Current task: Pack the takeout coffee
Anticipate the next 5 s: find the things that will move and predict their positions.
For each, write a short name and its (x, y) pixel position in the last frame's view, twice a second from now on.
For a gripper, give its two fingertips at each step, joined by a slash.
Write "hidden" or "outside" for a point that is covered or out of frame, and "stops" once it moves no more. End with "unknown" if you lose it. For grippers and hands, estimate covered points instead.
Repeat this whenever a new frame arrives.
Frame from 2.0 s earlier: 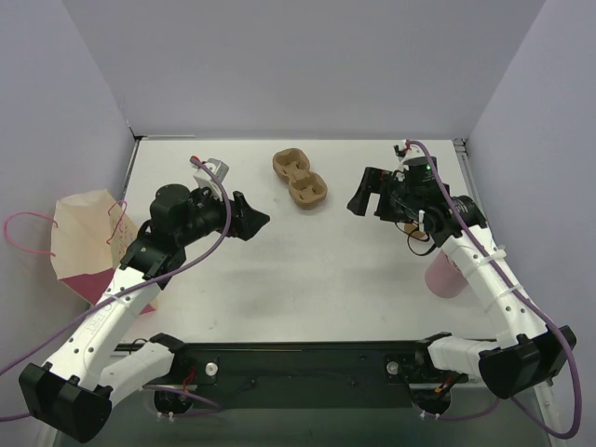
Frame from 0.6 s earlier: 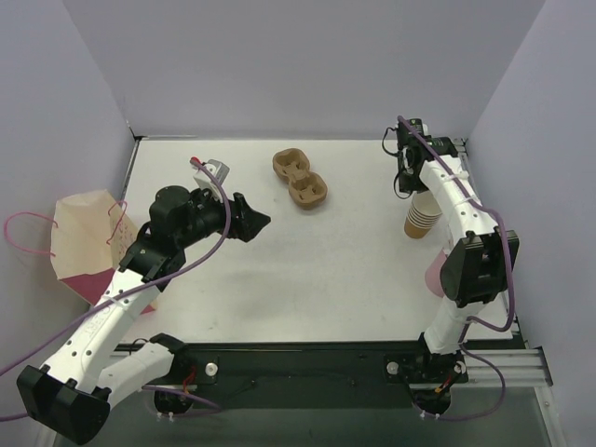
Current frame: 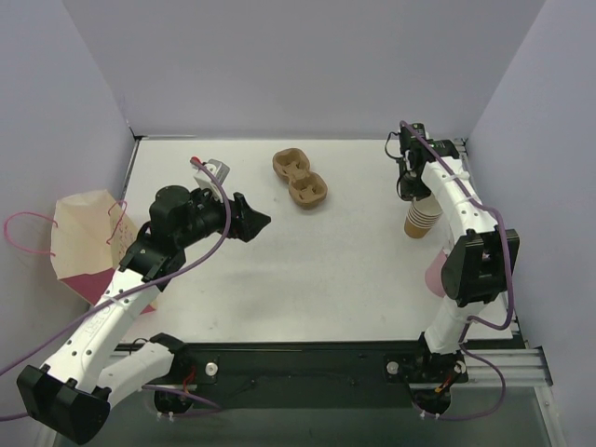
brown paper cup: (425, 210) (426, 211) (426, 211) (425, 211) (422, 210) (418, 209) (413, 209) (408, 205) (413, 198) (433, 172) hidden
stack of paper cups: (422, 217) (423, 217) (424, 218) (422, 217) (418, 216) (413, 214) (409, 214) (407, 212) (410, 210) stops
robot's left gripper: (247, 207)/(270, 217) (247, 207)/(270, 217) (247, 208)/(270, 217) (247, 208)/(271, 218) (247, 208)/(271, 218) (247, 208)/(271, 218) (249, 208)/(271, 218) (249, 208)/(272, 218) (249, 208)/(272, 218) (247, 207)/(271, 217) (228, 202)/(256, 208)
robot's right gripper: (412, 199)/(416, 199) (414, 202)/(416, 202) (415, 202)/(416, 202) (416, 200)/(417, 200) (413, 199)/(416, 199) (412, 199)/(413, 199) (405, 196)/(405, 196) (399, 196)/(399, 196) (405, 187)/(405, 187) (415, 166)/(416, 165) (354, 200)/(355, 200)

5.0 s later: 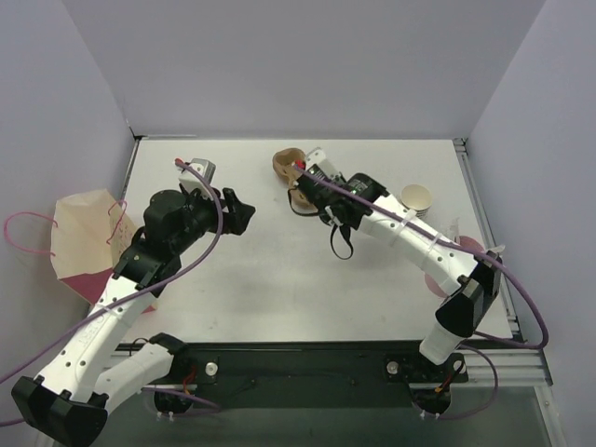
robot's left gripper: (226, 202)/(254, 208) (189, 201)/(221, 199) (185, 203)/(218, 199) (193, 198)/(223, 196) (202, 187)/(221, 189) (212, 195)/(223, 197) (215, 199)/(221, 200) stops
robot's right gripper: (350, 206)/(350, 206) (318, 260)/(318, 259) (313, 269)/(314, 268) (312, 269)/(317, 265) (329, 271)/(335, 267) stops

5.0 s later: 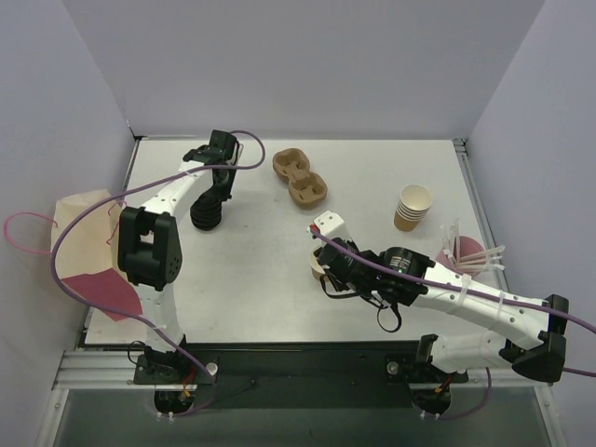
black cup lid: (207, 204) (217, 194) (243, 169) (285, 188) (294, 196) (295, 198) (293, 200) (294, 201) (300, 209) (311, 227) (323, 253)
robot's left gripper: (216, 197)/(222, 199) (217, 197)/(221, 198) (250, 169)/(254, 169) (284, 184)/(284, 184) (287, 200)/(286, 201) (289, 202)/(287, 203) (290, 205)/(288, 206) (289, 205)/(287, 206) (291, 203)/(285, 207) (274, 187)/(277, 198) (232, 211)/(253, 215)
robot's right gripper: (333, 271)/(338, 267) (332, 271)/(338, 267) (324, 245)/(333, 241) (314, 220)/(322, 216) (311, 208)/(316, 207) (299, 208)/(303, 208) (296, 205)/(297, 205) (300, 205)/(300, 205) (310, 209)/(310, 209) (330, 218)/(330, 218) (339, 250)/(340, 250)

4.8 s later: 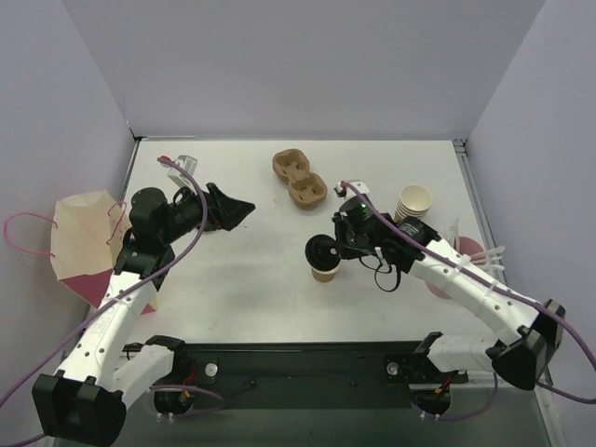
robot's left gripper: (234, 199)/(254, 204) (232, 215)/(253, 219) (232, 216)/(253, 220) (232, 216)/(253, 220) (231, 216)/(253, 220) (253, 232)/(275, 235) (284, 251)/(300, 251) (299, 256)/(311, 256) stops
robot's right gripper: (338, 247)/(338, 247) (338, 247)/(339, 246) (337, 250)/(337, 249) (337, 251)/(338, 251) (334, 252)/(339, 250) (333, 250)/(350, 247) (327, 258)/(341, 257) (324, 258)/(334, 258) stops

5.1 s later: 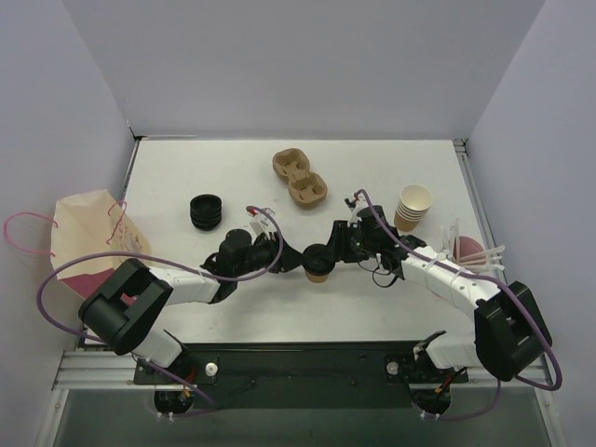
brown paper cup: (318, 264) (319, 265) (321, 266) (322, 264) (326, 247) (346, 211) (367, 203) stops
black cup lid: (319, 260) (319, 261) (321, 261) (322, 259) (328, 240) (347, 205) (369, 197) (369, 196) hidden hidden hidden
robot's left gripper: (301, 259)/(309, 259) (296, 254)/(308, 255) (289, 244)/(305, 247) (264, 223)/(284, 228) (248, 225)/(270, 232) (237, 221)/(261, 229) (232, 220)/(256, 228) (218, 218)/(244, 224) (132, 183)/(164, 174) (76, 194)/(92, 170) (90, 210)/(98, 183)
robot's right gripper: (323, 257)/(331, 257) (326, 256)/(334, 256) (328, 257)/(340, 256) (330, 255)/(339, 254) (334, 254)/(334, 254) (360, 202)/(360, 202) (380, 194)/(381, 194) (374, 186)/(391, 188) (329, 195)/(357, 193) (325, 219)/(352, 218) (315, 216)/(342, 213)

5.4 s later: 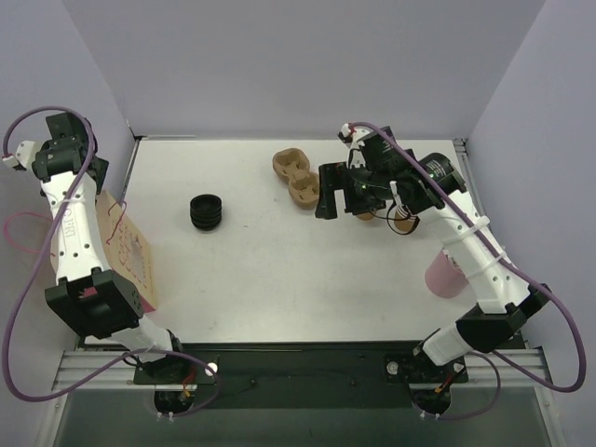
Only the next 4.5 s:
paper bag with pink handles: (101, 253) (101, 252) (112, 244) (133, 229) (187, 222) (236, 231) (254, 238) stops
stack of black lids: (206, 212) (206, 212) (206, 212) (210, 210) hidden hidden hidden hidden (216, 205) (216, 205)
robot's left gripper: (88, 203)/(96, 178) (87, 197)/(95, 179) (100, 199)/(100, 198) (150, 186)/(150, 186) (188, 176)/(188, 176) (246, 204)/(246, 204) (276, 224)/(289, 225) (266, 186)/(287, 187) (172, 209)/(194, 205) (181, 213)/(203, 210)
robot's right gripper: (317, 215)/(346, 210) (308, 213)/(338, 207) (309, 217)/(338, 209) (312, 210)/(342, 203) (334, 209)/(366, 203) (355, 215)/(388, 213) (367, 213)/(400, 213) (350, 207)/(381, 211) (295, 220)/(322, 229) (295, 230)/(299, 231)

